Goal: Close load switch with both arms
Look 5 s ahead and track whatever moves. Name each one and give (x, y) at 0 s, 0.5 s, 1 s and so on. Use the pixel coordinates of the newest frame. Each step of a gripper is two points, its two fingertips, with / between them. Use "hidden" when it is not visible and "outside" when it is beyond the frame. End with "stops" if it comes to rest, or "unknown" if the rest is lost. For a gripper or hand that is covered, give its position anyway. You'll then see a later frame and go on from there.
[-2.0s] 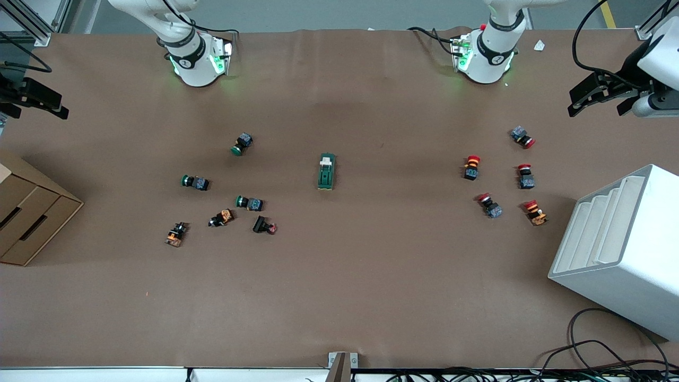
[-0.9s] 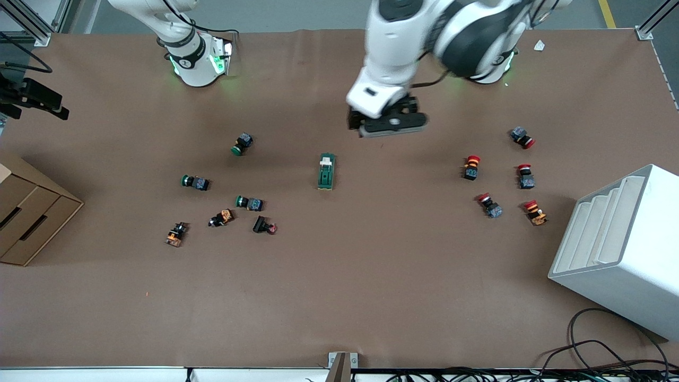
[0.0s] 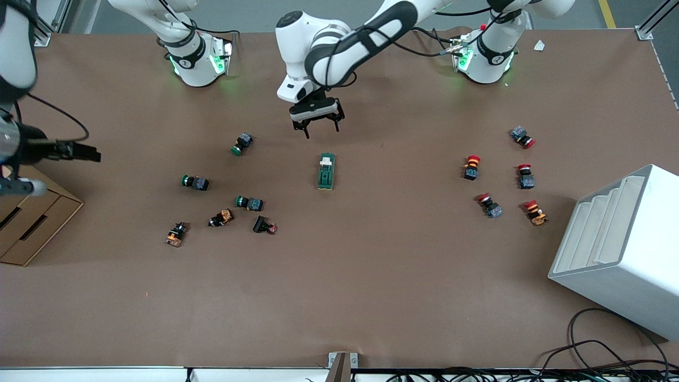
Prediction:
white load switch lever: (326, 161) (326, 161) (326, 161) (326, 161) (326, 161) (326, 161) hidden hidden hidden hidden (325, 177)
robot's left gripper: (309, 137)/(337, 130) (306, 135)/(333, 128) (313, 138)/(339, 134) (314, 141)/(340, 140) (317, 153)/(342, 152) stops
robot's right gripper: (59, 155)/(97, 156) (86, 162)/(121, 168) (199, 167)/(226, 184) (281, 167)/(301, 187) (310, 163)/(327, 183) (318, 157)/(334, 175) (321, 156)/(337, 174) (326, 159)/(341, 176) (327, 162)/(342, 180) (327, 173)/(342, 192) (323, 177)/(338, 197)

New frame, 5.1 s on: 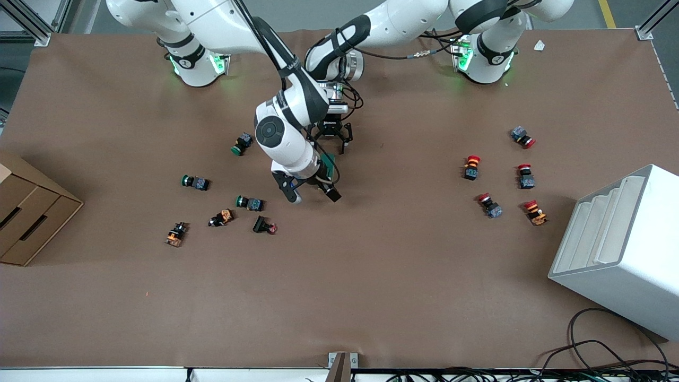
robot's left gripper: (317, 154)/(342, 155) (317, 154)/(342, 155) (317, 154)/(342, 155) (318, 157)/(343, 156) (308, 153)/(336, 149) (319, 165)/(352, 157) (372, 181)/(411, 169) (455, 178)/(498, 168) (556, 143)/(603, 137) (568, 117)/(617, 112) (571, 103)/(618, 101)
robot's right gripper: (323, 178)/(338, 197) (326, 185)/(340, 204) (319, 194)/(334, 214) (244, 202)/(266, 220) (130, 193)/(163, 201) (59, 185)/(96, 191) (48, 185)/(86, 191) (59, 178)/(98, 181) (41, 164)/(82, 167) (29, 139)/(71, 143) (20, 114)/(64, 118)

